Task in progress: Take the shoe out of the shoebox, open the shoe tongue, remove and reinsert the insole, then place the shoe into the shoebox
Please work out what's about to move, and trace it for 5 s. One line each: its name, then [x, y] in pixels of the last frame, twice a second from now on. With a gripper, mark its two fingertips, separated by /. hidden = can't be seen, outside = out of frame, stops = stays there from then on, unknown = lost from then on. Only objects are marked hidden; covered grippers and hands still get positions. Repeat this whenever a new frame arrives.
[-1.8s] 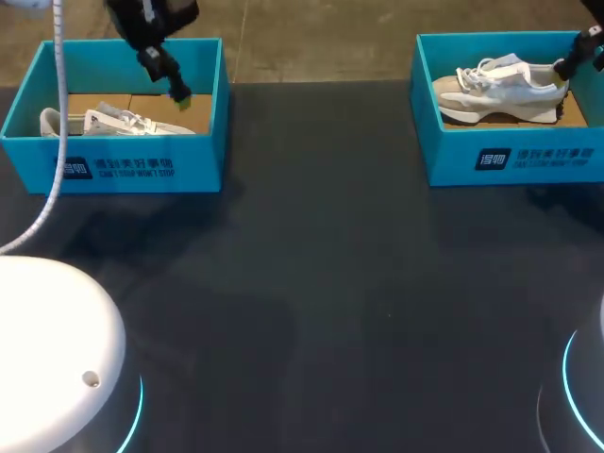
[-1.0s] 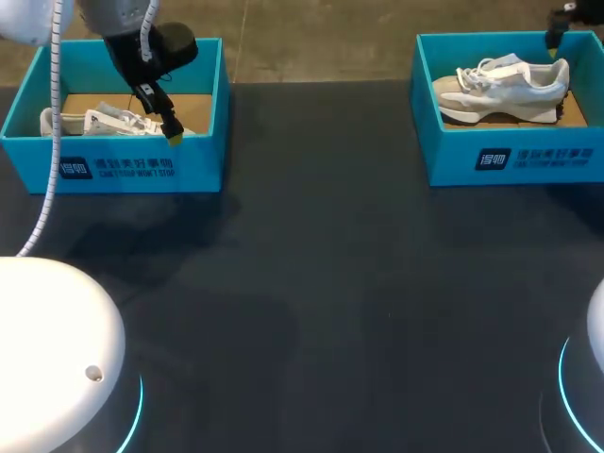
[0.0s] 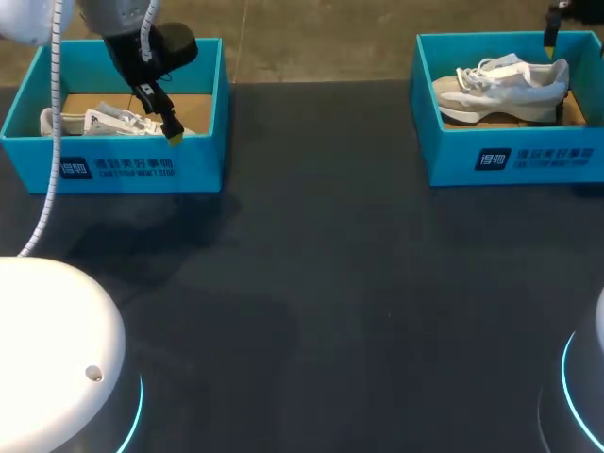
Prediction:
white and beige sneaker: [502, 92] [502, 92] [502, 92] [502, 92] [502, 92] [503, 91] [504, 90] [517, 74] [526, 48] [522, 27] [517, 28]
robot's right gripper: [553, 55]/[599, 55] [547, 60]/[589, 62] [556, 72]/[577, 74] [553, 83]/[573, 84] [548, 89]/[574, 90] [544, 97]/[569, 98] [559, 99]/[567, 99] [580, 80]/[588, 80] [591, 50]/[600, 49] [598, 21]/outside [599, 13]/outside

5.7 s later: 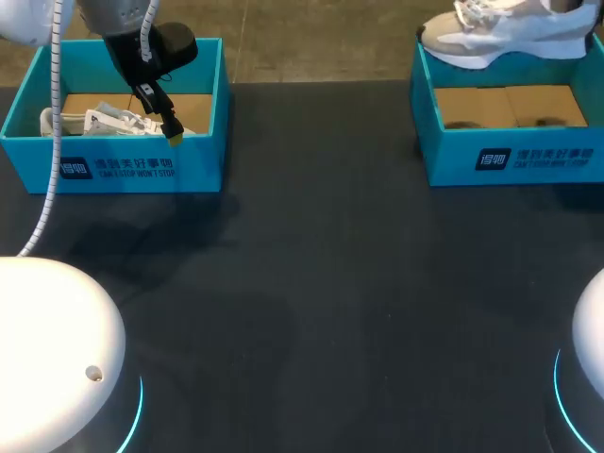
white and beige sneaker: [510, 29] [474, 55] [430, 93] [387, 137] [348, 177] [310, 218] [308, 233] [306, 247] [306, 260] [309, 269] [312, 273]
robot's right gripper: [591, 24]/[601, 23] [560, 55]/[571, 54] [521, 92]/[532, 91] [473, 145]/[484, 144] [434, 192]/[445, 191] [408, 217]/[419, 216] [407, 217]/[419, 216] [402, 237]/[413, 237] [393, 257]/[402, 258] [391, 271]/[400, 271] [395, 278]/[404, 278]

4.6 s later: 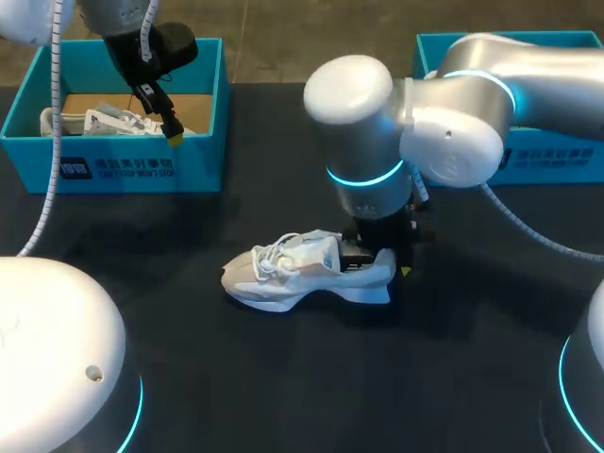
robot's right gripper: [393, 271]/[402, 272] [392, 278]/[405, 279] [363, 270]/[412, 264] [368, 250]/[414, 227] [375, 254]/[404, 218] [392, 262]/[395, 221] [392, 250]/[397, 210] [423, 264]/[424, 221] [437, 275]/[439, 233] [439, 291]/[442, 249] [440, 298]/[442, 255]

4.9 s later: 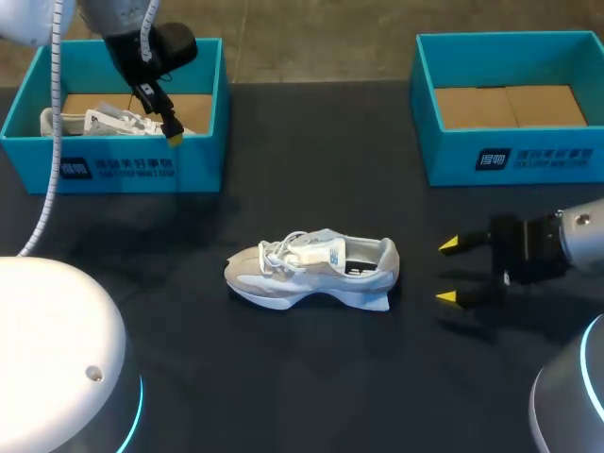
white and beige sneaker: [313, 271] [313, 271] [313, 271] [313, 271] [314, 271] [314, 271] [314, 271] [320, 270] [325, 269] stops
robot's right gripper: [440, 298]/[443, 256] [440, 298]/[443, 255] [423, 293]/[430, 251] [401, 294]/[409, 254] [378, 296]/[385, 257] [366, 297]/[372, 258] [366, 297]/[370, 262] [384, 281]/[384, 245] [383, 285]/[381, 250] [381, 292]/[380, 256] [379, 292]/[379, 256]

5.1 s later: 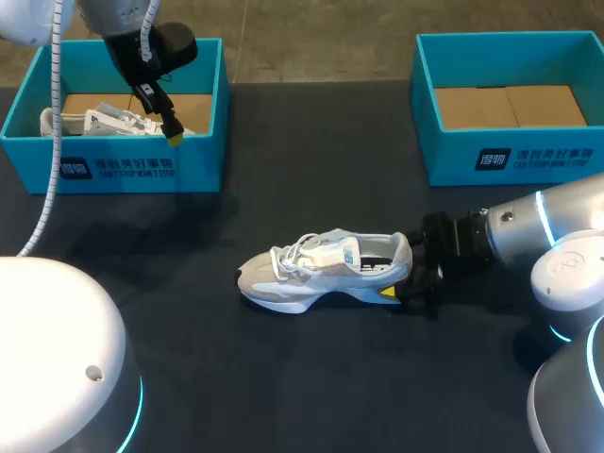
robot's left gripper: [153, 113]/[175, 142] [148, 112]/[177, 136] [142, 118]/[187, 130] [175, 148]/[226, 140] [226, 183]/[278, 175] [278, 216]/[332, 213] [300, 233]/[353, 234] [300, 234]/[353, 235] [313, 241]/[364, 245] [316, 247]/[366, 254] [312, 250]/[360, 258]

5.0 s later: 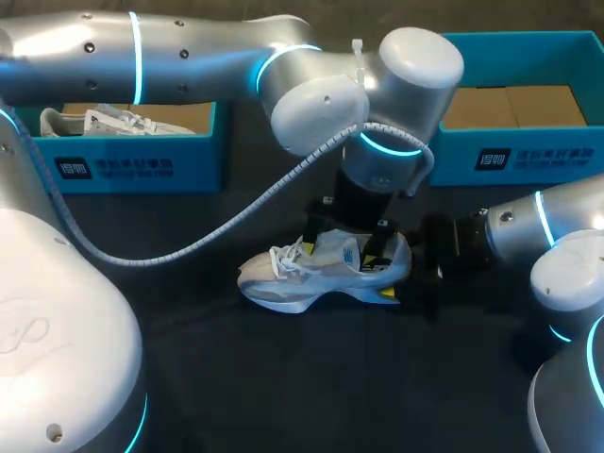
robot's left gripper: [312, 250]/[360, 258] [298, 242]/[345, 251] [311, 245]/[333, 249] [313, 235]/[315, 235] [289, 232]/[291, 233] [263, 239]/[265, 240] [242, 250]/[258, 257] [220, 243]/[264, 259] [231, 222]/[274, 239] [240, 191]/[275, 215] [258, 156]/[279, 185]

